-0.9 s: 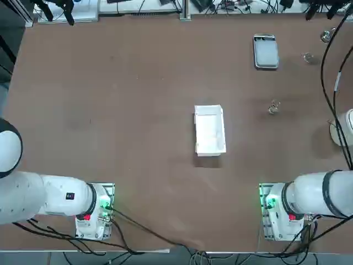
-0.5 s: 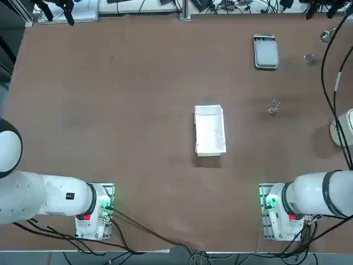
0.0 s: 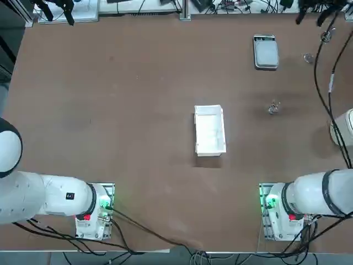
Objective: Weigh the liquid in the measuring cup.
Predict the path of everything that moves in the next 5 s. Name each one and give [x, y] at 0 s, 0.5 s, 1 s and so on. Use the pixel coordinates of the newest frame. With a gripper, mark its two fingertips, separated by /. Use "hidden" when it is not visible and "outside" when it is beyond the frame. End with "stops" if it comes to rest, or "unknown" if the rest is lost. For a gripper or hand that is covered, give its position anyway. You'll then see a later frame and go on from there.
right gripper: [298, 23]/[319, 25] [269, 44]/[287, 48] [261, 62]/[273, 71] [259, 84]/[265, 93] [260, 99]/[262, 107] [263, 103]/[265, 112] [268, 105]/[269, 114] [272, 106]/[273, 116] [275, 106]/[276, 115] [277, 86]/[279, 94] [274, 55]/[276, 62]

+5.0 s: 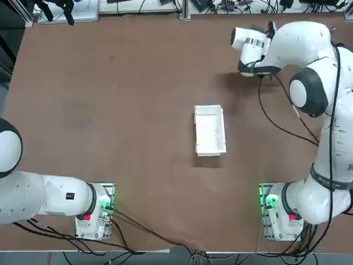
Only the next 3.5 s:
right gripper: [274, 55]/[276, 62] [271, 53]/[274, 59] [267, 50]/[271, 56] [267, 49]/[271, 57] [261, 43]/[268, 53] [255, 25]/[264, 35] outside outside

